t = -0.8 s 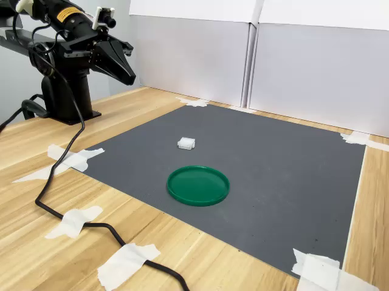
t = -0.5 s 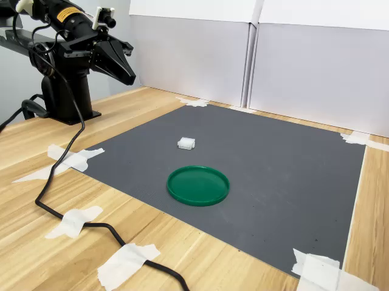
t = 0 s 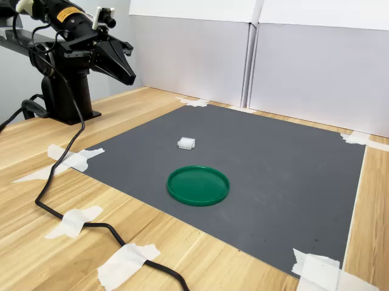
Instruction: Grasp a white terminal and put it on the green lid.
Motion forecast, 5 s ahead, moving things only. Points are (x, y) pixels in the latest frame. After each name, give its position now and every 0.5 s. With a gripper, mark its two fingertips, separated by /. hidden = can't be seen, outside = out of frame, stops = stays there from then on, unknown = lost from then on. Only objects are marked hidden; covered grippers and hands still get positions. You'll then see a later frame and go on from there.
black robot gripper: (130, 82)/(133, 81) (130, 82)/(133, 81) (130, 82)/(133, 81) (129, 61)/(133, 59) (119, 43)/(123, 42) (129, 56)/(140, 51) (144, 74)/(159, 67) (171, 114)/(182, 102) (178, 131)/(188, 118) (184, 147)/(194, 133) (182, 148)/(192, 134)

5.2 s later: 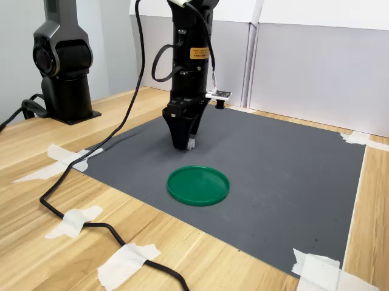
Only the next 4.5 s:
white terminal: (186, 143) (186, 143) (186, 143) (189, 137) (201, 133) (196, 172) (195, 176) stops
black robot gripper: (181, 148)/(191, 134) (178, 152)/(190, 138) (181, 151)/(189, 140) (186, 143)/(192, 134) (199, 138)/(205, 129) (192, 177)/(199, 166) (191, 181)/(201, 166) (210, 111)/(218, 105) (171, 68)/(175, 65) (144, 81)/(147, 78)

